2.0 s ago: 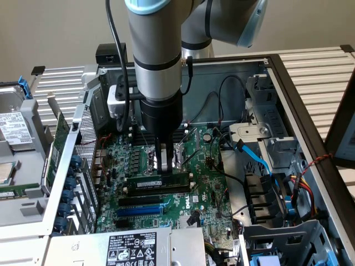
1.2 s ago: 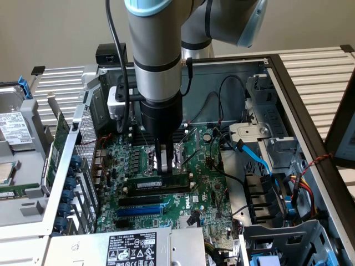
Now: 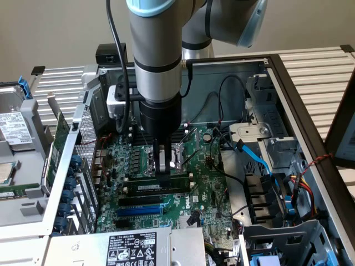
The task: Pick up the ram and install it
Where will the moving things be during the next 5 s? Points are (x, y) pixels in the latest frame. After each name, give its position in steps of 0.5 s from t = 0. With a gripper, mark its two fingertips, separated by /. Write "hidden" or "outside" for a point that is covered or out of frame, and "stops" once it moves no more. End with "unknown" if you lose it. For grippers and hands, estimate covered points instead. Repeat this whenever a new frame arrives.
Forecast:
black robot gripper: (164, 187)/(164, 178) (162, 185)/(162, 176) (161, 183)/(161, 174) (161, 182)/(160, 174) (160, 181)/(160, 174) (159, 180)/(159, 174) (159, 177)/(159, 174) (159, 176)/(159, 175) (159, 176)/(159, 175) (159, 177)/(159, 176) (159, 180)/(159, 178)

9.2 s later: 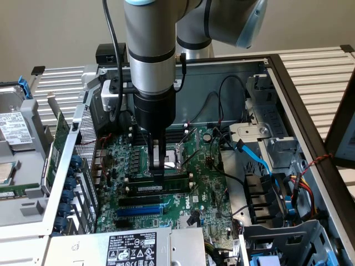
black robot gripper: (159, 183)/(159, 181) (159, 180)/(159, 178) (159, 176)/(159, 175) (159, 173)/(159, 171) (159, 170)/(159, 168) (159, 170)/(159, 168) (158, 170)/(159, 168) (158, 171)/(159, 169) stops

